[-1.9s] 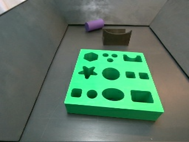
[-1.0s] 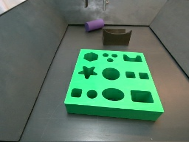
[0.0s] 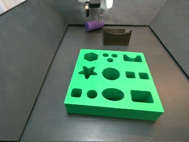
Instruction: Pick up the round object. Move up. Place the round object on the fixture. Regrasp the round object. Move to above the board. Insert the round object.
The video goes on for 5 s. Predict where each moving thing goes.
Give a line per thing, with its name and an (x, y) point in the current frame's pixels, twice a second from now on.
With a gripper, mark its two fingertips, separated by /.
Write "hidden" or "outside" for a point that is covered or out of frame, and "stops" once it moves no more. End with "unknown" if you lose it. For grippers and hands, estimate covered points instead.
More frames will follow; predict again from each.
purple cylinder: (95, 25) (95, 25) (95, 25) (95, 25) (96, 25) (96, 23) (96, 15) (96, 6) (96, 0) (100, 1) (108, 6)
gripper: (100, 21)/(89, 17) (99, 27)/(88, 23) (99, 33)/(89, 28) (96, 31)/(91, 29) (97, 30)/(92, 28) (97, 29)/(93, 27) (97, 21)/(92, 19) (98, 11)/(93, 10) outside (105, 5)/(97, 4) (114, 15)/(105, 15)

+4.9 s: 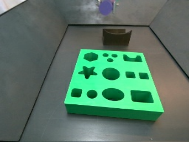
purple cylinder: (107, 5) (114, 10) (117, 7) (118, 1) (118, 12) (118, 20) (118, 27) (118, 30) stops
gripper: (112, 14)/(103, 13) (120, 18)/(110, 18) (125, 6)/(115, 6) (125, 4)/(116, 4) (123, 17)/(115, 17) (122, 32)/(114, 32) (122, 34)/(114, 34) (128, 31)/(110, 31) (131, 16)/(112, 15) (135, 6)/(114, 4) (135, 2)/outside

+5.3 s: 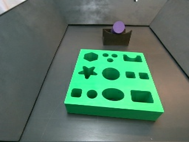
purple cylinder: (118, 30) (118, 30) (118, 30) (118, 30) (118, 30) (118, 30) (118, 30) (118, 30) (118, 30) (119, 25) (124, 10)
gripper: (135, 2)/outside (134, 1)/outside outside outside outside (128, 6)/(109, 4) (126, 19)/(107, 19) (124, 30)/(107, 30) (125, 32)/(108, 32) (122, 27)/(115, 27) (128, 12)/(120, 12)

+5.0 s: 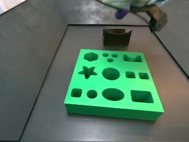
purple cylinder: (124, 10) hidden hidden hidden hidden hidden hidden hidden (101, 2) (109, 14) (115, 25)
gripper: (128, 12)/(120, 12) outside outside outside outside outside outside outside outside outside (125, 21)/(108, 22)

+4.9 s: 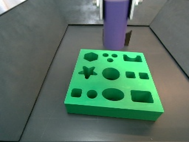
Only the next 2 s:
purple cylinder: (115, 23) (114, 33) (116, 45) (115, 51) (112, 58)
gripper: (125, 19)/(108, 20) (123, 30)/(107, 31) (124, 43)/(109, 43) (123, 49)/(108, 50) (120, 57)/(106, 56)

